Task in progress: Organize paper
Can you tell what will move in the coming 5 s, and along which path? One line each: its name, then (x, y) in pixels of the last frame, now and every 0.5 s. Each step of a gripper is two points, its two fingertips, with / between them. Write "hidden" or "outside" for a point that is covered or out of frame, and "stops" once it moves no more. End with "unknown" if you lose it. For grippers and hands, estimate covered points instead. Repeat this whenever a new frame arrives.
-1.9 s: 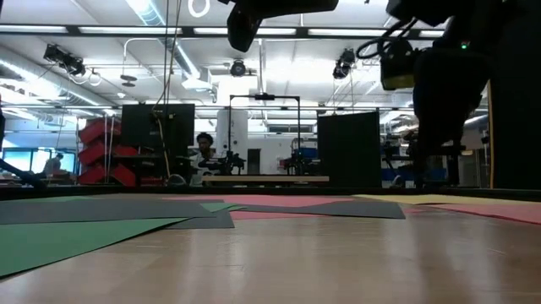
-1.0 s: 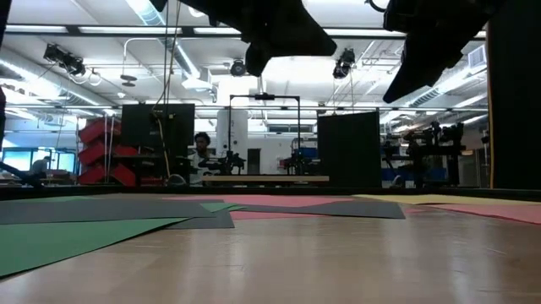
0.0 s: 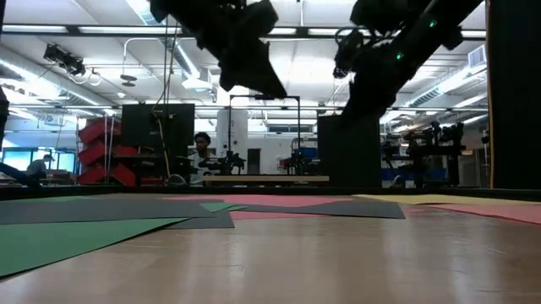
black paper sheet: (328, 209) (328, 209) (328, 209) (328, 209) (328, 209) (328, 209) (328, 209) (328, 209) (321, 211) (314, 212) (308, 215)
red paper sheet: (317, 211) (317, 211) (317, 211) (317, 211) (317, 211) (317, 211) (317, 211) (317, 211) (311, 212) (306, 213) (300, 215)
robot's left gripper: (285, 98)/(285, 98) (271, 99)/(271, 99) (243, 108)/(243, 108) (251, 112)/(251, 112) (263, 110)/(263, 110) (268, 110)/(268, 110) (229, 139)/(229, 139) (200, 138)/(200, 138) (170, 174)/(170, 174) (166, 176)/(166, 176) (165, 183)/(165, 183)
robot's right gripper: (334, 133)/(334, 133) (302, 144)/(302, 144) (289, 130)/(289, 131) (291, 131)/(291, 131) (275, 117)/(275, 117) (276, 140)/(277, 140) (312, 149)/(312, 148) (355, 167)/(355, 167) (365, 189)/(365, 189) (359, 213)/(359, 213) (328, 195)/(328, 195)

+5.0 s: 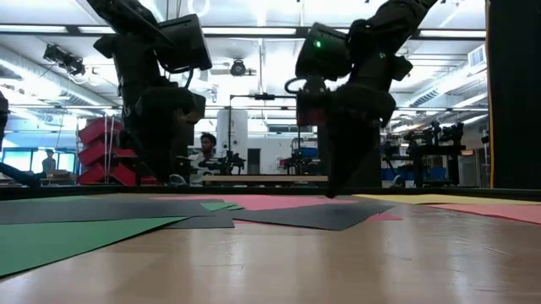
red paper sheet: (261, 202) (261, 202) (261, 202) (260, 202) (260, 202) (260, 202) (262, 203) (262, 203) (262, 203) (265, 203) (278, 200)
black paper sheet: (308, 215) (308, 215) (294, 216) (263, 219) (258, 219) (237, 221) (228, 223) stops
red paper sheet: (300, 215) (301, 215) (298, 215) (291, 216) (289, 217) (283, 218) (278, 219) stops
robot's left gripper: (165, 183)/(165, 183) (167, 182)/(167, 182) (169, 182)/(169, 182) (179, 179)/(179, 179) (179, 179)/(179, 179) (183, 178)/(183, 178) (193, 167)/(193, 167) (203, 166)/(203, 166) (202, 174)/(202, 174) (210, 201)/(210, 201) (219, 204)/(219, 204)
robot's right gripper: (328, 195)/(328, 195) (359, 203)/(359, 203) (331, 199)/(331, 199) (342, 191)/(342, 191) (378, 220)/(378, 220) (336, 200)/(336, 200) (338, 192)/(338, 192) (331, 193)/(331, 190) (342, 203)/(344, 204) (327, 199)/(330, 206) (309, 186)/(312, 197)

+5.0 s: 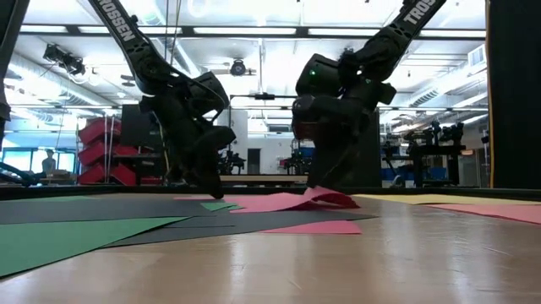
red paper sheet: (278, 200) (274, 194) (270, 202) (270, 203) (270, 203) (268, 199) (268, 196) (270, 203) (272, 185) (266, 177) (259, 171)
black paper sheet: (230, 224) (230, 224) (230, 224) (230, 224) (230, 224) (230, 224) (229, 224) (230, 224) (223, 208) (226, 210) (231, 218)
robot's right gripper: (309, 186)/(312, 197) (299, 168)/(300, 185) (345, 178)/(341, 198) (348, 202)/(337, 195) (361, 222)/(343, 207) (331, 212)/(314, 194) (323, 205)/(308, 187) (328, 204)/(310, 184) (323, 211)/(309, 190) (313, 196)/(304, 174) (307, 187)/(301, 164)

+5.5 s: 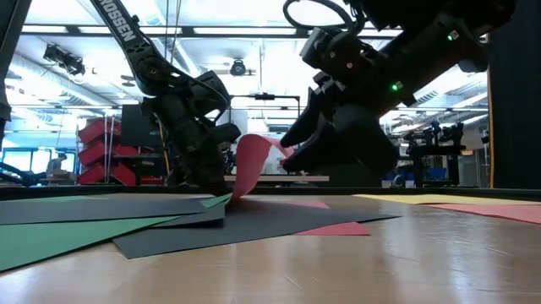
red paper sheet: (251, 165) (257, 173) (263, 182) (269, 191) (268, 186) (268, 181) (267, 176) (278, 177) (290, 177) (304, 177) (317, 177)
robot's left gripper: (224, 202)/(224, 202) (224, 202)/(224, 202) (224, 202)/(224, 202) (224, 202)/(224, 202) (244, 185)/(245, 184) (260, 119)/(262, 113) (268, 96)/(274, 92) (274, 100)/(283, 95) (275, 140)/(288, 138) (278, 136)/(295, 133) (280, 135)/(296, 128)
robot's right gripper: (284, 166)/(282, 146) (275, 150)/(275, 128) (295, 181)/(288, 160) (298, 178)/(294, 167) (296, 173)/(296, 173) (304, 168)/(304, 168) (300, 162)/(300, 162) (307, 166)/(307, 166) (315, 171)/(315, 171) (335, 161)/(335, 161) (337, 167)/(337, 167)

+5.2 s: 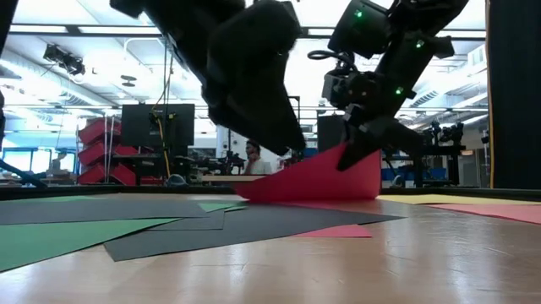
red paper sheet: (322, 177) (321, 176) (316, 175) (316, 175) (315, 175) (312, 175) (311, 174) (311, 174) (314, 180) (322, 189) (327, 189)
black paper sheet: (234, 227) (234, 227) (214, 229) (206, 231) (207, 231) (197, 230) (180, 228) (163, 226) (156, 225) stops
red paper sheet: (282, 222) (282, 222) (262, 224) (255, 225) (258, 225) (244, 225) (221, 224) (198, 223) (188, 222) stops
robot's left gripper: (289, 154)/(304, 148) (314, 191)/(326, 190) (269, 224)/(273, 224) (249, 208)/(251, 208) (263, 157)/(265, 156) (306, 195)/(308, 196) (266, 206)/(268, 207) (210, 180)/(211, 182) (253, 109)/(253, 110) (268, 111)/(273, 112) (286, 121)/(290, 122)
robot's right gripper: (338, 168)/(337, 168) (333, 166)/(333, 166) (330, 164)/(330, 164) (331, 165)/(331, 165) (327, 162)/(327, 162) (325, 158)/(325, 158) (325, 158)/(325, 158) (324, 160)/(324, 160) (330, 165)/(330, 165) (343, 181)/(343, 181) (344, 181)/(344, 181)

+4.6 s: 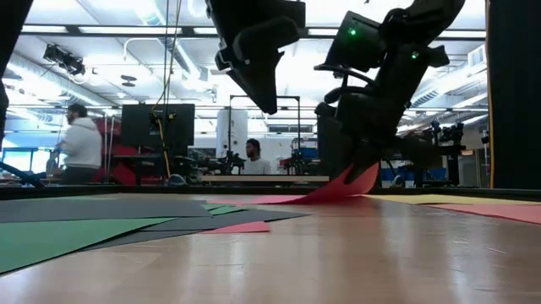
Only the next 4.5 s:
red paper sheet: (323, 191) (329, 189) (331, 186) (332, 182) (330, 181) (327, 178) (323, 174) (322, 173) (319, 174) (296, 177)
robot's left gripper: (268, 111)/(273, 113) (292, 135)/(295, 137) (291, 163)/(298, 176) (285, 167)/(293, 182) (256, 149)/(264, 158) (261, 160)/(263, 175) (258, 182)/(258, 199) (264, 189)/(266, 204) (263, 198)/(263, 200) (261, 190)/(261, 190)
robot's right gripper: (344, 182)/(344, 182) (342, 180)/(342, 180) (334, 177)/(334, 177) (329, 171)/(329, 171) (325, 166)/(325, 166) (316, 158)/(316, 158) (311, 143)/(311, 143) (311, 143)/(311, 143) (312, 144)/(312, 144) (332, 159)/(332, 159)

